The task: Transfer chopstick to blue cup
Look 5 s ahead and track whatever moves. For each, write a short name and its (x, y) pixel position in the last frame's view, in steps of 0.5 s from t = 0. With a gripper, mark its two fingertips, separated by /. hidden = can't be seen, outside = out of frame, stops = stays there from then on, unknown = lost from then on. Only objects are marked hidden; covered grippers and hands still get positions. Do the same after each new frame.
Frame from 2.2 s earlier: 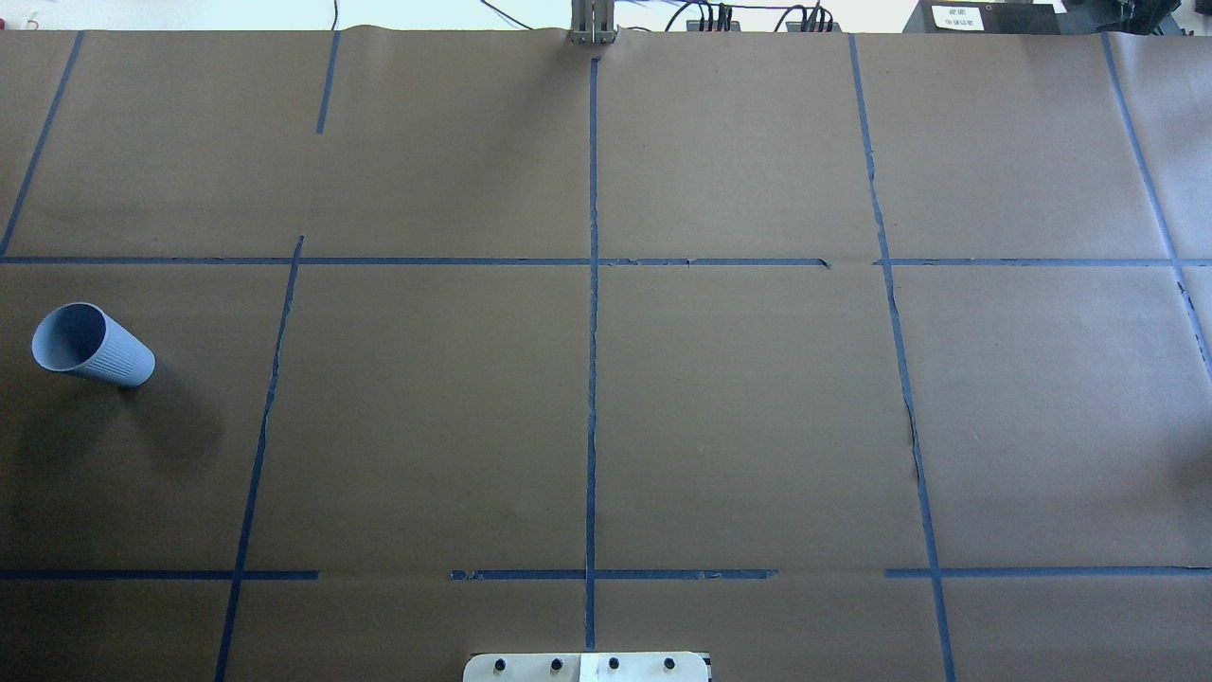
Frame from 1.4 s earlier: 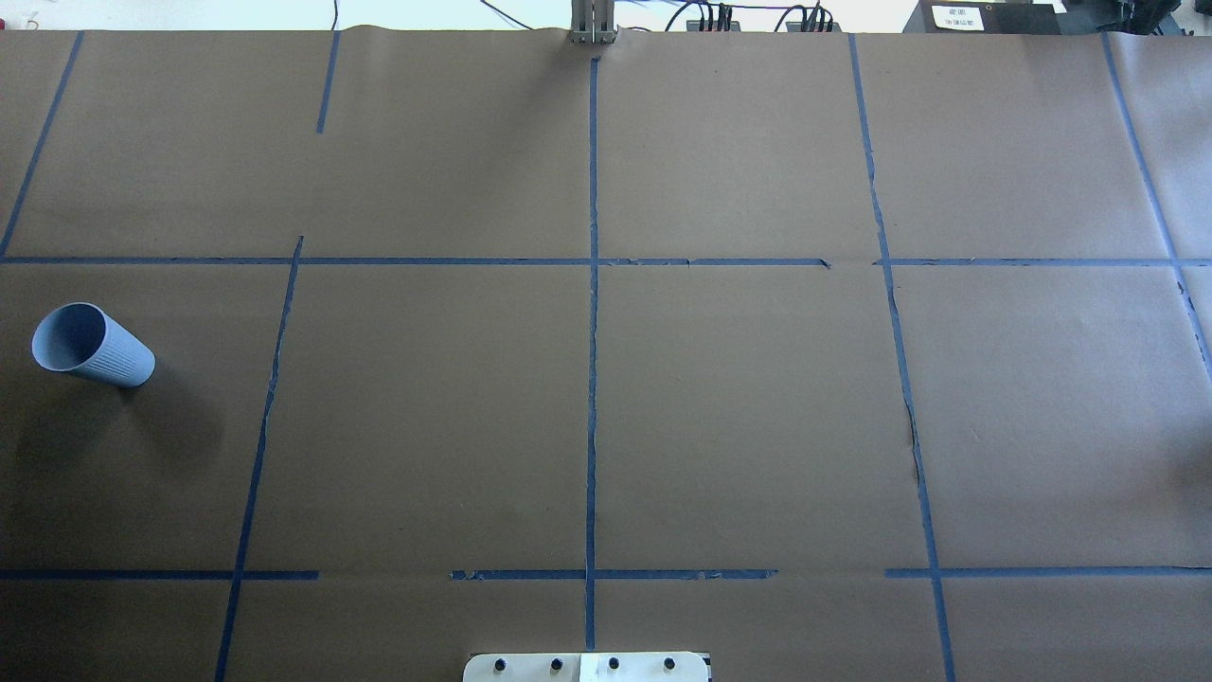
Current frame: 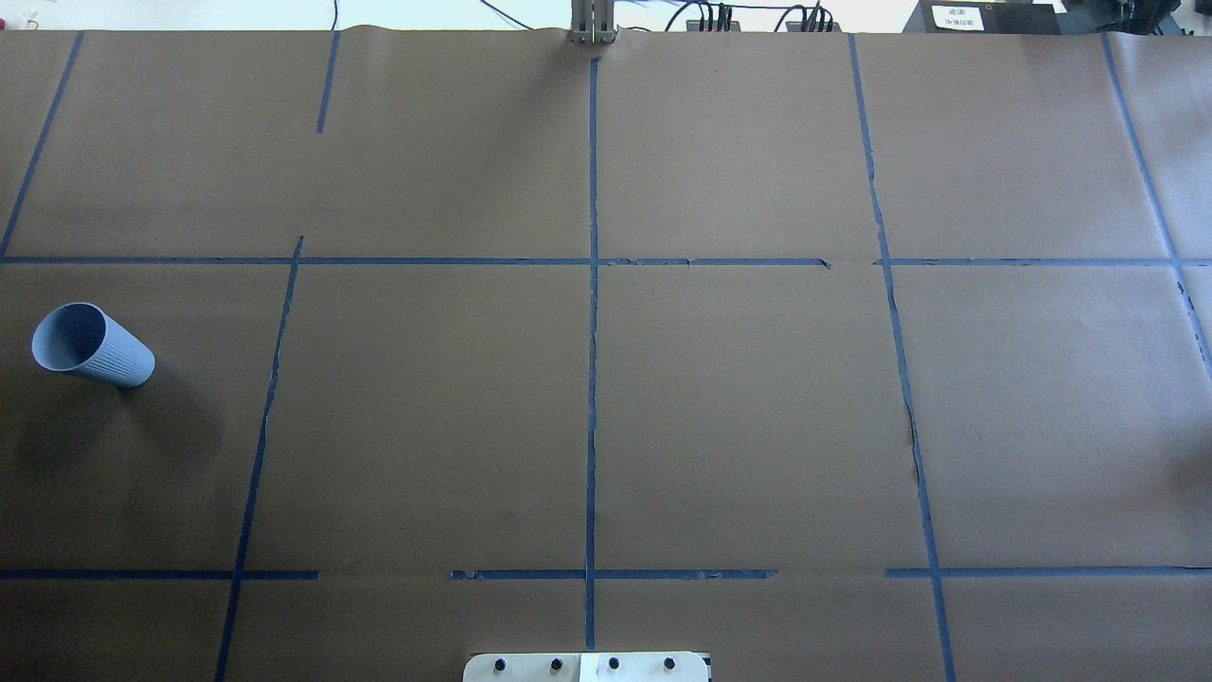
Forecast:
blue cup: (93, 347) (93, 347) (93, 347) (93, 347) (192, 297) (295, 246) (416, 247) (557, 303) (586, 324) (590, 337) (588, 344)
robot's left gripper: outside outside/(50, 318) (1, 347)/(75, 339) (38, 352)/(67, 348) (77, 323)/(81, 323) (231, 226)/(235, 224) (478, 282)/(482, 281) (542, 322)/(546, 321) (551, 342)/(554, 341) (556, 350)/(560, 349) (544, 360)/(583, 348)

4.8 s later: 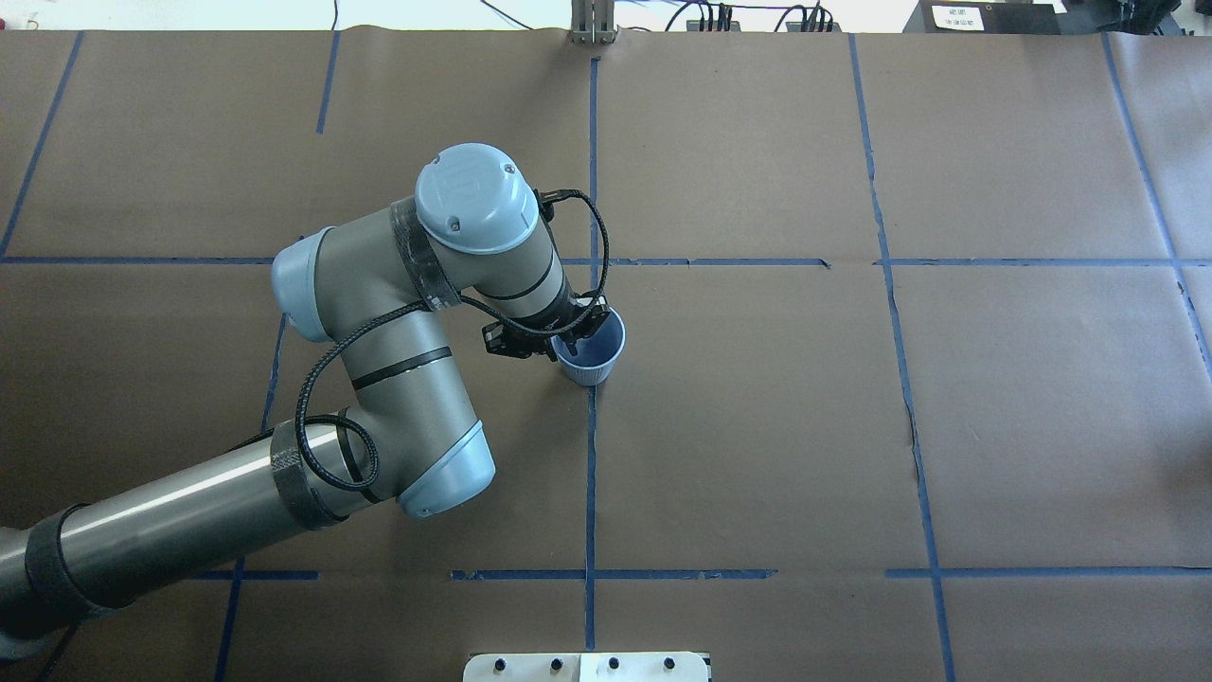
robot's left gripper: (553, 355)/(569, 350) (526, 355)/(596, 333) (468, 320)/(546, 292) (379, 290)/(461, 258) (369, 287)/(451, 255) (370, 291)/(452, 259) (370, 294)/(452, 262) (366, 298)/(447, 267) (361, 304)/(441, 273) (357, 309)/(438, 279) (363, 316)/(444, 286)

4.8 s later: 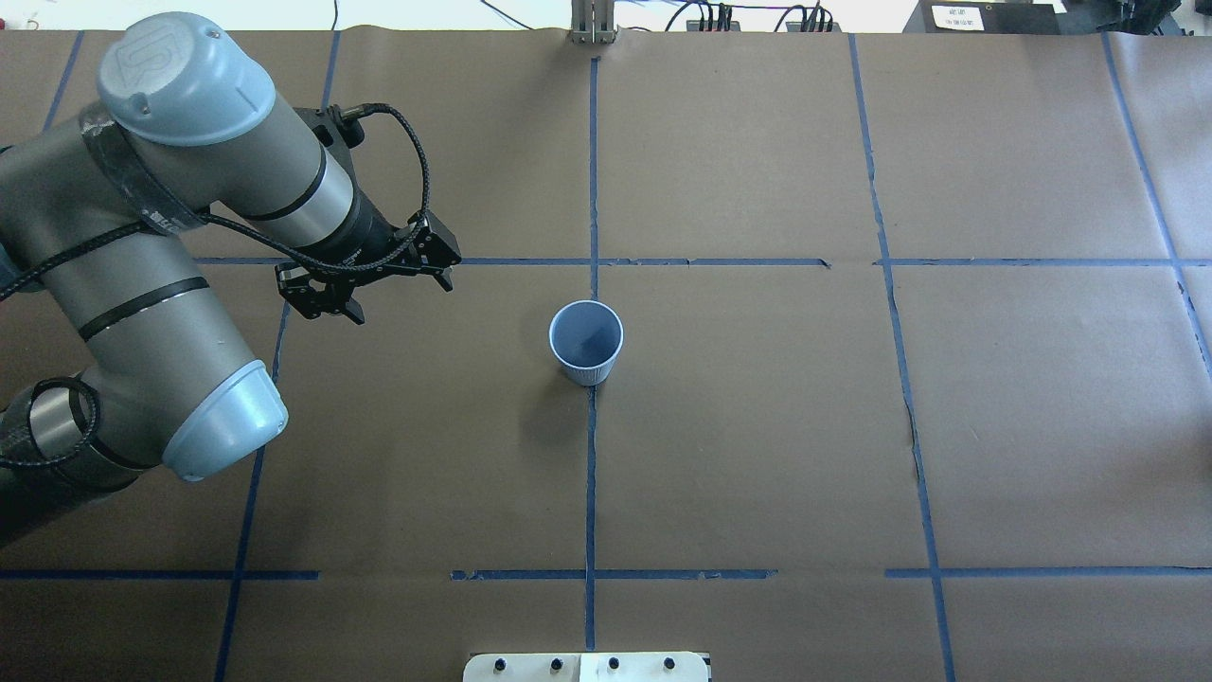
pink chopstick: hidden hidden hidden hidden (1123, 131) (887, 180) (638, 227) (577, 263) (576, 292) stops
robot's left gripper: (361, 315)/(442, 285) (365, 316)/(446, 286) (366, 316)/(447, 286) (344, 314)/(427, 285) (234, 269)/(320, 258) outside/(71, 232) outside outside outside outside outside
robot's right gripper: outside outside outside outside (1208, 36)/outside (857, 123)/(866, 123) (638, 166)/(647, 166) (569, 210)/(577, 209) (559, 235)/(589, 232) (644, 194)/(736, 189) (943, 188)/(1024, 163)

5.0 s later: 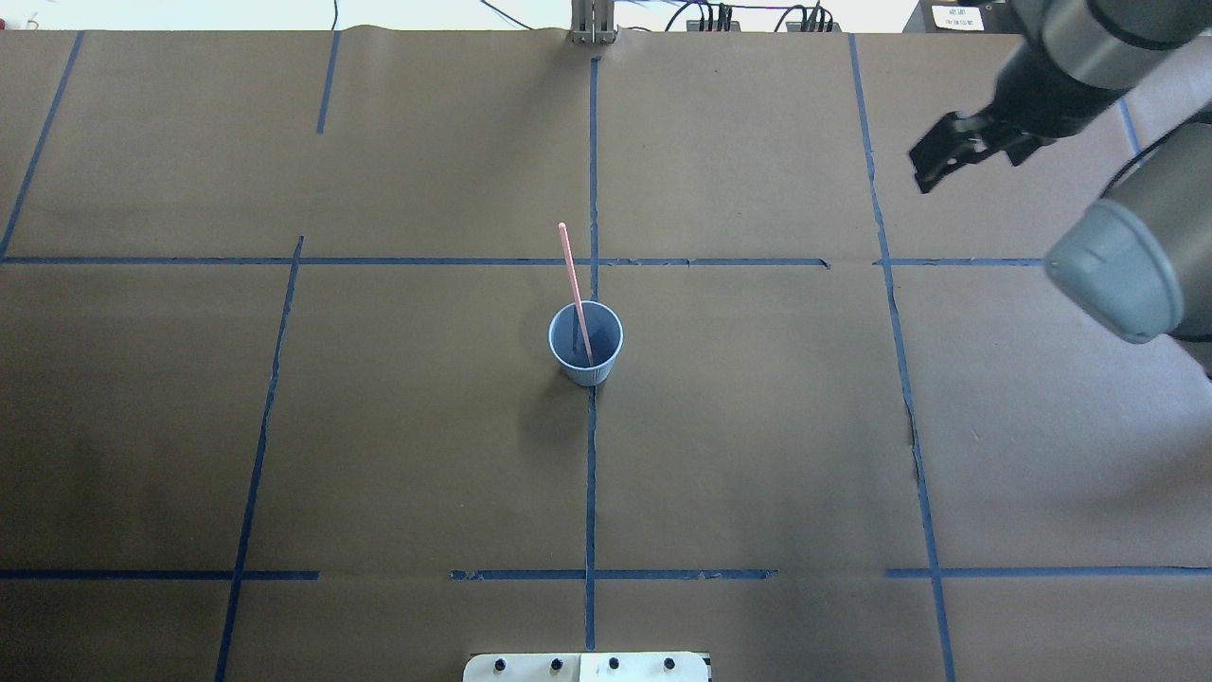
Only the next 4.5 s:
robot's right gripper: (922, 187)/(1004, 163) (1155, 210)/outside outside outside outside outside outside outside stops

